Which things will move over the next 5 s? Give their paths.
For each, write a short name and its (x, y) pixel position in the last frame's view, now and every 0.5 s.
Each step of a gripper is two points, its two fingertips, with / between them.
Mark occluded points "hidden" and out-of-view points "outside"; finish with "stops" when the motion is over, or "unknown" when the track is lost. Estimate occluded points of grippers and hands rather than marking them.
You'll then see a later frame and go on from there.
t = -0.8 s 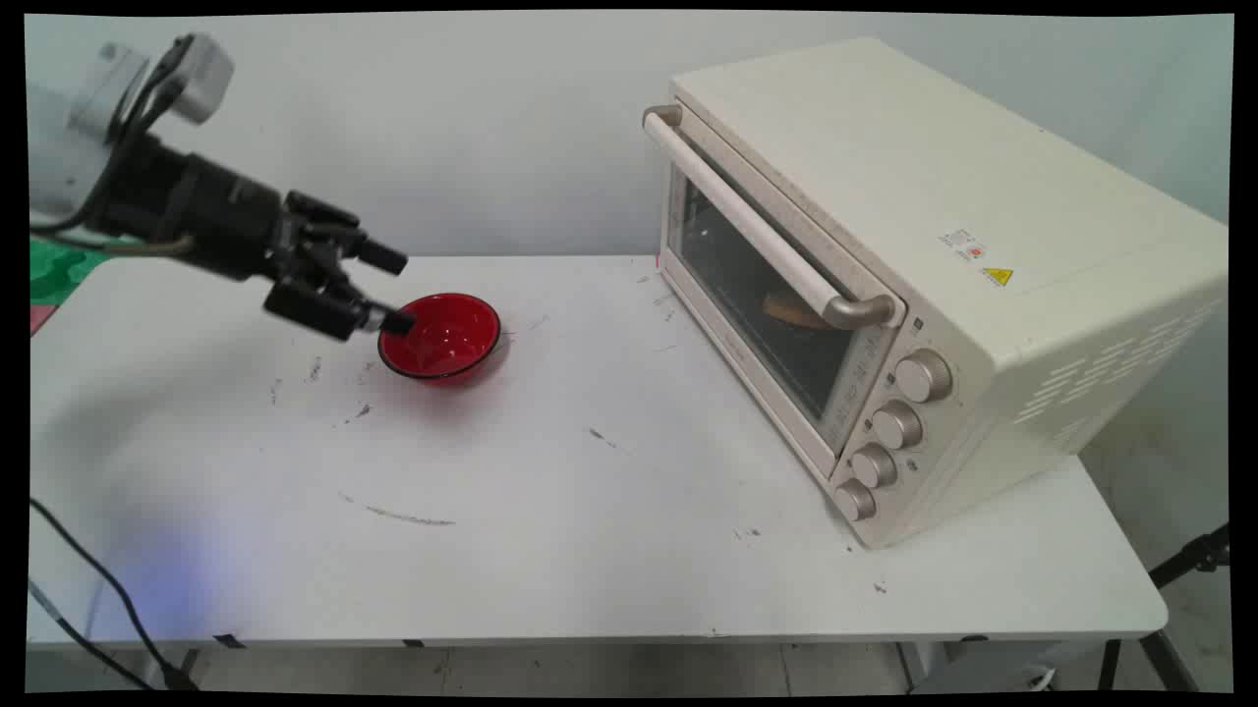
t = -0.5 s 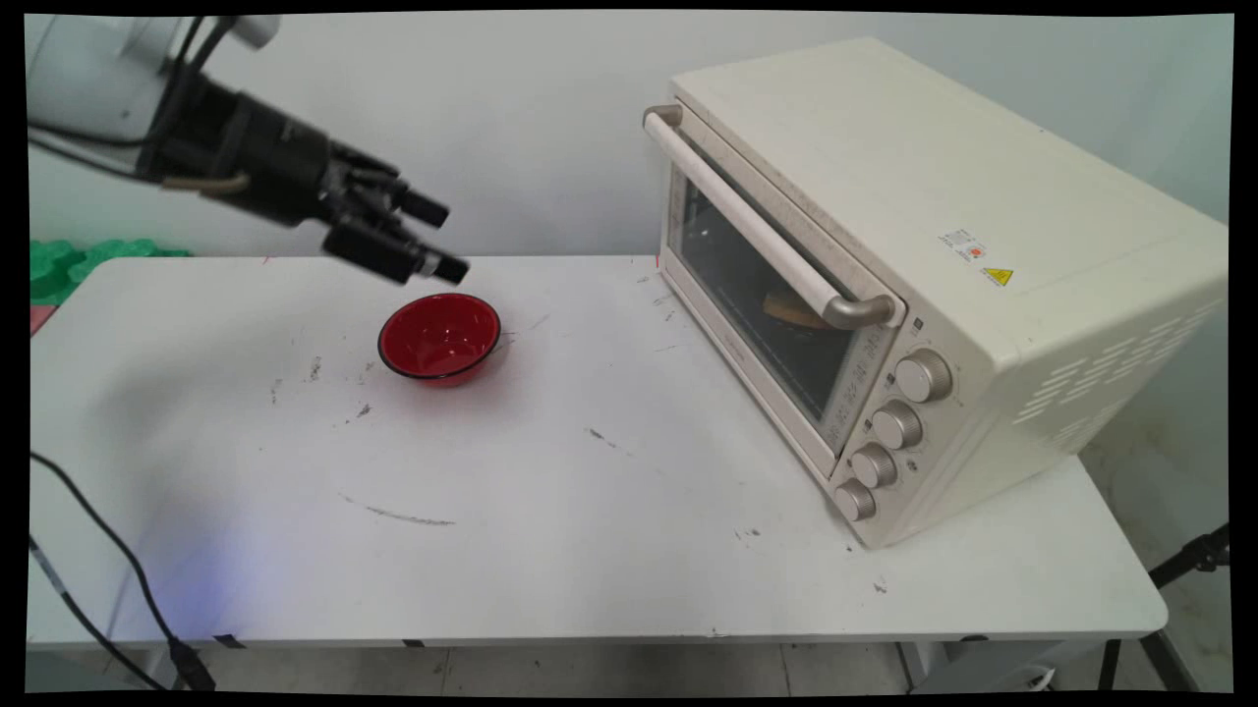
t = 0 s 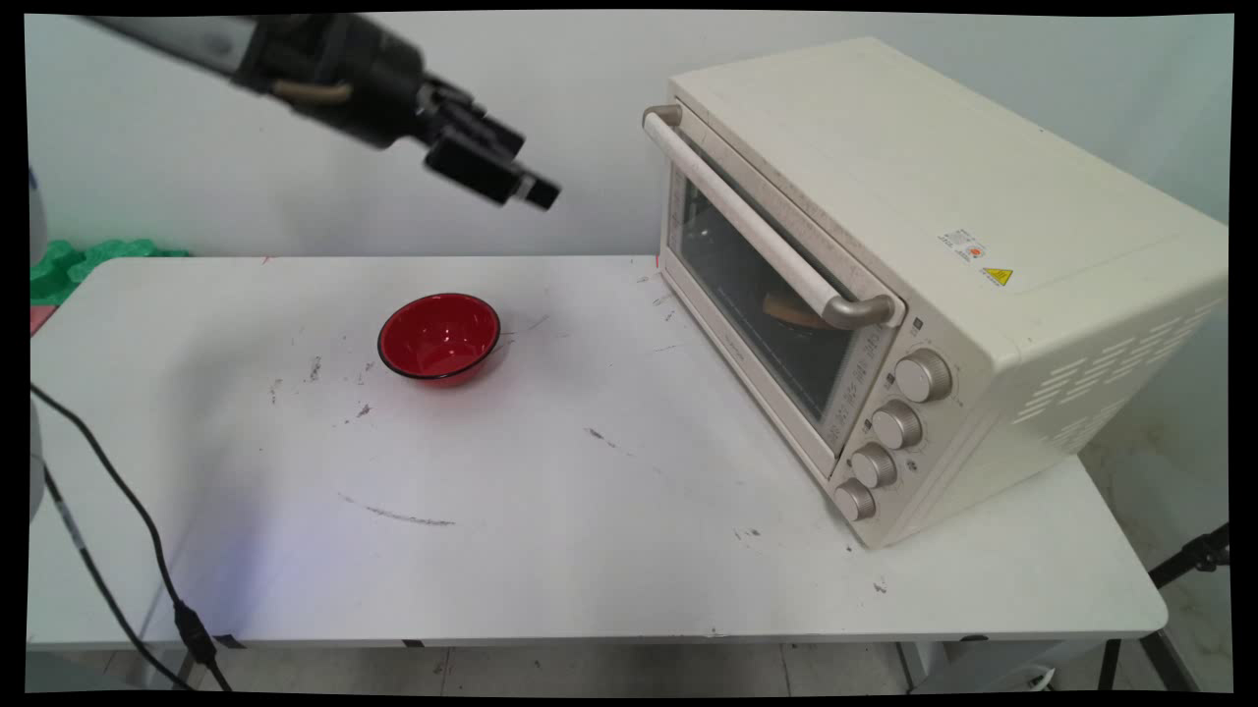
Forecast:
toaster oven glass door: (767, 287) (767, 287) (767, 287) (767, 287) (766, 287) (765, 288) (764, 288) (758, 291) (744, 297) (730, 306) (717, 315)
robot gripper: (554, 196)/(521, 145) (637, 137)/(595, 88) (696, 142)/(669, 103) (742, 153)/(730, 126) (747, 171)/(735, 153) (748, 183)/(737, 166) (748, 196)/(738, 180) (739, 210)/(730, 194) (711, 229)/(702, 211) (685, 247)/(675, 229) (662, 265)/(651, 246)

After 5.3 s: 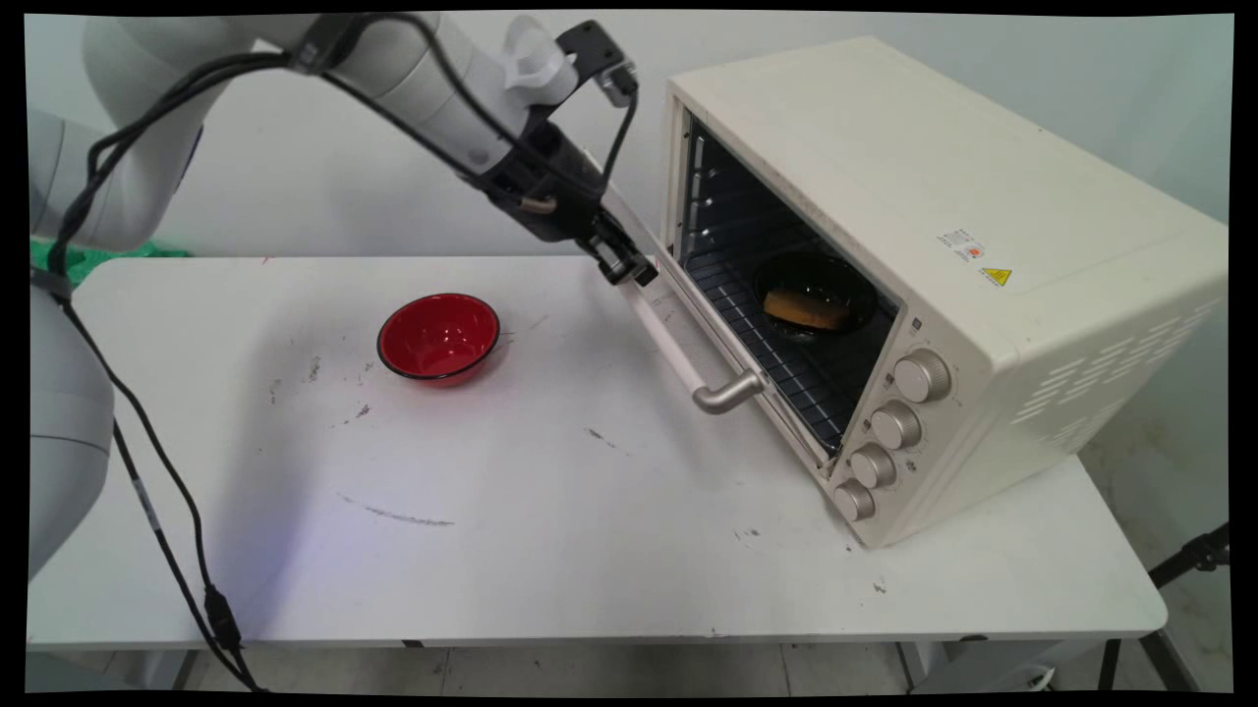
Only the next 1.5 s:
toaster oven glass door: (708, 320) (693, 333) (678, 346) (672, 357)
robot gripper: (647, 277)/(635, 257) (617, 298)/(604, 280) (594, 326)/(580, 308) (582, 354)/(568, 336)

